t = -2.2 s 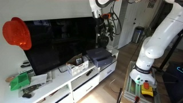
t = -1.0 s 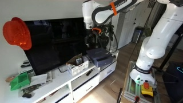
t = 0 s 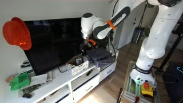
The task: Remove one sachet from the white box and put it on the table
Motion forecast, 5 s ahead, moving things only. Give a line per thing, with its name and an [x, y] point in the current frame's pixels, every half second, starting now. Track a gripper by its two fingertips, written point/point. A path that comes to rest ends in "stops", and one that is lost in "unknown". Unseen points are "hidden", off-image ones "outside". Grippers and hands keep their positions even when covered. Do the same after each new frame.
gripper: [88, 47]/[83, 51] [90, 51]/[84, 55] [88, 56]/[82, 59] [87, 56]/[81, 60] [87, 58]/[81, 62] [84, 60]/[77, 62] [81, 59]/[74, 61] [80, 59]/[74, 61] [79, 59]/[76, 60] [79, 59]/[78, 59] [79, 57]/[78, 57]

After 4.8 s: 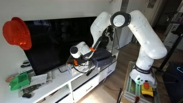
small dark sachet: hidden hidden [81, 59] [84, 58] [84, 58] [84, 57] [84, 56] [85, 57] [85, 58] stops
gripper: [79, 58]/[78, 58] [79, 54]/[78, 54] [78, 51]/[77, 51] [83, 53]/[82, 53] [83, 53]/[82, 53] [84, 47]/[83, 48] [84, 47]/[83, 48] [85, 50]/[85, 50] [84, 53]/[83, 53] [85, 54]/[84, 54] [85, 56]/[84, 56]

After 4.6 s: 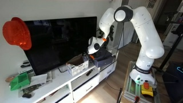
small dark sachet: [85, 59] [85, 59] [84, 60] [83, 60] [81, 61] [80, 62] stops
white cardboard box: [77, 66] [77, 66] [77, 66] [76, 67] [74, 68] [73, 69] stops
gripper: [85, 54]/[85, 55] [85, 56]/[84, 56] [83, 56]/[83, 57] [82, 57]/[82, 58] [82, 58]/[81, 58] [80, 59]/[79, 60] [80, 60]/[79, 60] stops

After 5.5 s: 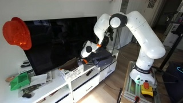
gripper: [80, 59]/[79, 59] [80, 59]/[79, 59] [81, 59]/[80, 60] [80, 59]/[80, 59] [80, 59]/[79, 59] [80, 59]/[79, 59] [81, 59]/[78, 60] [83, 61]/[79, 64] [82, 59]/[78, 62] [82, 57]/[77, 60] [83, 55]/[78, 58]

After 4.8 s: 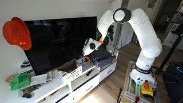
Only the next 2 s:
gripper: [82, 56]/[78, 59] [85, 54]/[80, 57] [88, 57]/[84, 61] [88, 54]/[84, 58] [89, 52]/[84, 56]

